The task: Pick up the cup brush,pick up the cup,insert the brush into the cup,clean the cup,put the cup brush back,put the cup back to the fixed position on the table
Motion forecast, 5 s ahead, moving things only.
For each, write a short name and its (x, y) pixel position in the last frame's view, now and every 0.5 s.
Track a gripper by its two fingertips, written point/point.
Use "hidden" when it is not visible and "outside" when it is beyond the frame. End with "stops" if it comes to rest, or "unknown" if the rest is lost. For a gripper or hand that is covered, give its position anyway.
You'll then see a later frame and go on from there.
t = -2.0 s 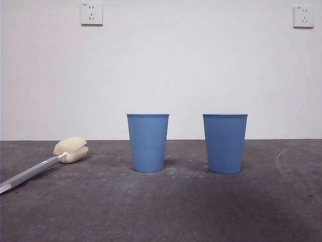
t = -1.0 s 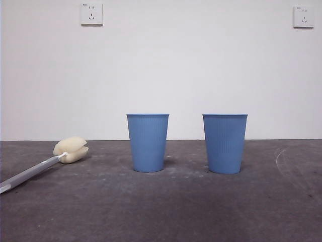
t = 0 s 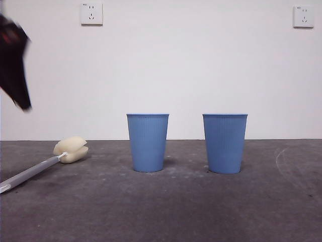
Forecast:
sponge cup brush with grey handle: (46, 163) (46, 163) (46, 163) (46, 163) (48, 156) (33, 74) (27, 33) (28, 32) stops
left gripper: (28, 109)/(0, 112) (39, 177)/(0, 173) (34, 179)/(0, 175) (21, 187)/(2, 181) (14, 187)/(6, 182) outside outside outside outside outside outside
right gripper: outside outside outside outside outside outside (246, 88)/(285, 104) (232, 131)/(275, 135) (210, 149)/(251, 150) (202, 147)/(237, 147) (206, 147)/(228, 145)

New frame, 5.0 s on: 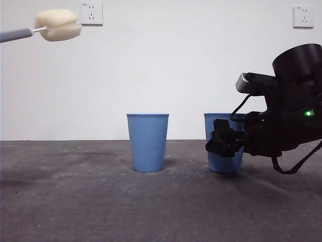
sponge cup brush with grey handle: (30, 32) (41, 46) (63, 85) (88, 110) (104, 131) (117, 147) (113, 144) (93, 127) (108, 140) (103, 146) (79, 120)
blue ribbed plastic cup: (226, 142) (235, 134) (271, 115) (265, 118) (259, 136) (240, 144) (225, 139) (218, 137) (215, 135) (205, 136) (197, 133)
left gripper: outside outside outside outside outside (20, 165)/(32, 157) outside outside (12, 153)/(24, 147) (3, 153)/(8, 146) outside
right gripper: (206, 147)/(227, 145) (219, 145)/(239, 140) (268, 135)/(282, 125) (277, 145)/(276, 133) (278, 168)/(270, 153) (261, 178)/(253, 161) (244, 175)/(237, 158) (236, 172)/(230, 156) (231, 170)/(226, 155) (220, 171)/(216, 155) (210, 169)/(208, 153)

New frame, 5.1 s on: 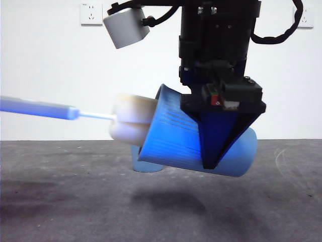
sponge cup brush with grey handle: (73, 113) (46, 79) (38, 49) (47, 35) (55, 116) (56, 155) (55, 160) stops
blue ribbed plastic cup: (196, 133) (179, 115) (166, 52) hidden hidden hidden hidden hidden hidden (251, 110) (232, 137)
left gripper: outside outside outside outside (34, 139)/(24, 138) (34, 167)/(24, 166) (37, 170)/(21, 169) (47, 116)/(12, 124) (46, 31)/(14, 40) (43, 0)/(10, 3) (43, 0)/(10, 3)
right gripper: (209, 168)/(207, 152) (184, 147)/(190, 132) (162, 77)/(179, 68) outside outside outside outside outside outside (230, 119)/(253, 118) (213, 143)/(234, 140)

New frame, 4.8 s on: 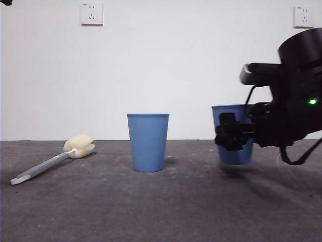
blue ribbed plastic cup: (234, 134) (227, 142) stops
left gripper: (43, 0)/(10, 3) (43, 0)/(10, 3) (43, 0)/(10, 3) (42, 0)/(9, 4) (42, 0)/(10, 6) (24, 0)/(3, 21) (22, 0)/(4, 33) (39, 0)/(17, 13) outside outside outside
right gripper: (215, 141)/(236, 138) (208, 147)/(229, 144) (209, 149)/(232, 145) (213, 169)/(248, 164) (232, 133)/(269, 139) (286, 51)/(312, 65) (298, 25)/(321, 41) stops

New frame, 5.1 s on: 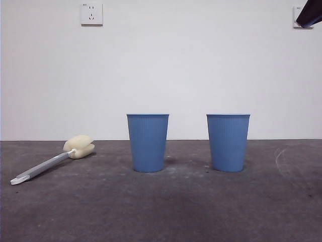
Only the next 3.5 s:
right gripper: (298, 23)/(321, 39) (305, 30)/(321, 45) (313, 36)/(321, 51) outside outside outside outside outside

